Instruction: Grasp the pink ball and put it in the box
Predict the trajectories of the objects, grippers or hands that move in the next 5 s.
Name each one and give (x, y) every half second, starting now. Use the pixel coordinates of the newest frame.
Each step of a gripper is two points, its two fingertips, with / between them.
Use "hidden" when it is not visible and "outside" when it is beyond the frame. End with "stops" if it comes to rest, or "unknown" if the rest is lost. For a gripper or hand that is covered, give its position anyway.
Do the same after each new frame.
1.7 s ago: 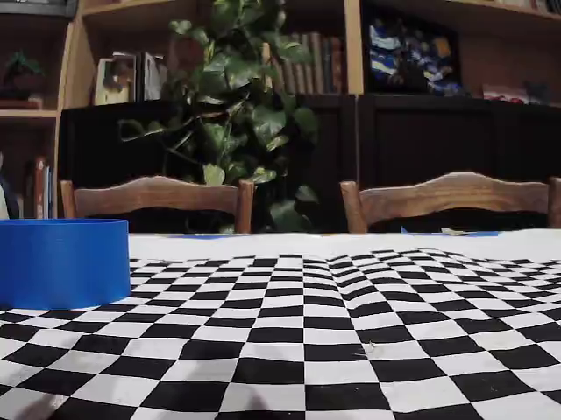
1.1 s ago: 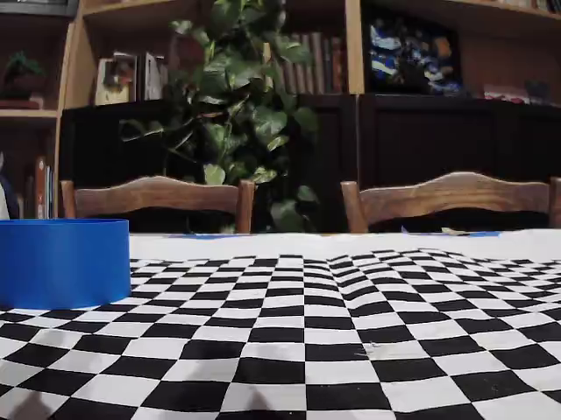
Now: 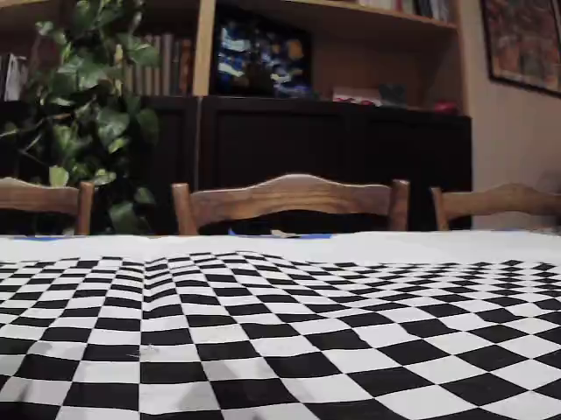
pink faceted ball: hidden hidden (383, 266) (302, 268) (294, 268) (285, 268) (280, 268) (280, 268) (271, 267) (267, 267) (265, 266)
white robot gripper: outside outside outside outside outside outside (167, 64)/(344, 62) (175, 93)/(342, 94) (188, 125)/(337, 127) (196, 154)/(334, 157) (201, 182)/(332, 186)

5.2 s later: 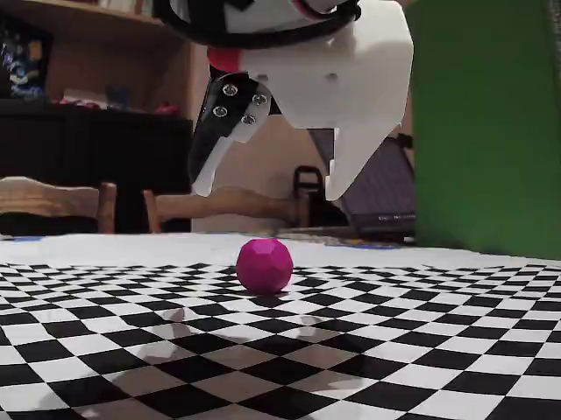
pink faceted ball: (264, 266) (267, 266) (271, 265) (272, 265) (270, 265) (268, 265) (266, 265) (268, 265) (274, 265) stops
white robot gripper: (202, 193)/(331, 198) (208, 207)/(330, 211) (213, 221)/(328, 225) (216, 233)/(327, 236) (219, 243)/(326, 247) (221, 254)/(326, 257) (222, 256)/(325, 261) (223, 256)/(324, 261) (223, 257)/(324, 260) (224, 262)/(324, 266) (224, 267)/(324, 271)

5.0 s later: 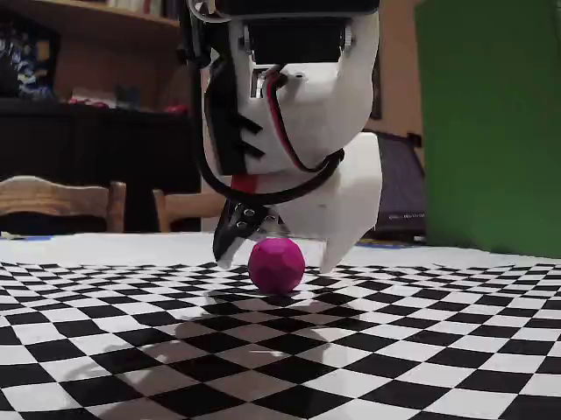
pink faceted ball: (276, 265) (285, 264) (294, 262) (294, 236) (293, 146) (291, 71) (290, 43) (289, 16) (289, 3) (289, 11) (290, 22)
white robot gripper: (224, 267)/(324, 271) (242, 270)/(325, 273) (259, 273)/(326, 274) (259, 248)/(327, 248) (256, 159)/(327, 159) (253, 84)/(327, 84) (250, 54)/(327, 54) (248, 25)/(328, 25) (247, 12)/(328, 12) (247, 25)/(329, 24) (247, 38)/(330, 37)

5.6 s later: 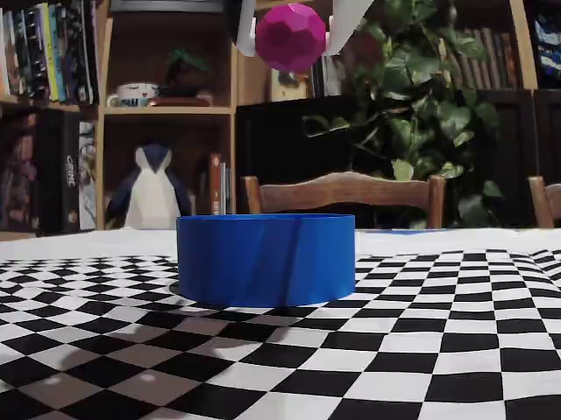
pink faceted ball: (290, 38) (290, 57) (291, 76) (291, 94) (292, 119) (292, 137) (292, 151) (292, 157) (293, 164) stops
white robot gripper: (247, 54)/(331, 53) (247, 73)/(332, 72) (248, 92)/(332, 91) (248, 111)/(332, 110) (251, 134)/(330, 134) (252, 152)/(329, 152) (254, 165)/(328, 165) (254, 172)/(328, 172) (255, 178)/(328, 178) (255, 179)/(327, 180) (248, 178)/(327, 179)

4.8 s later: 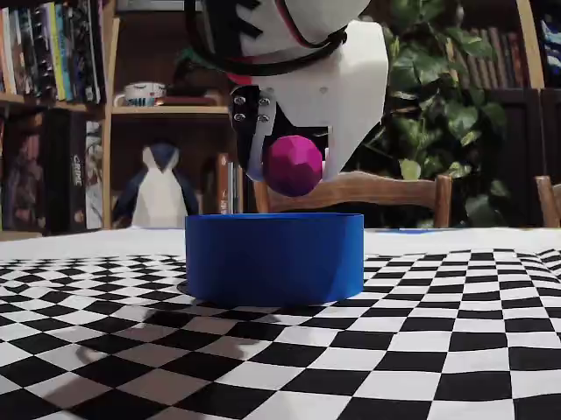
white robot gripper: (255, 178)/(327, 179) (237, 177)/(327, 179) (218, 175)/(327, 179) (207, 78)/(323, 108) (208, 17)/(320, 63) (263, 100)/(320, 125) (308, 174)/(320, 182) (312, 212)/(322, 220) (316, 242)/(323, 250) stops

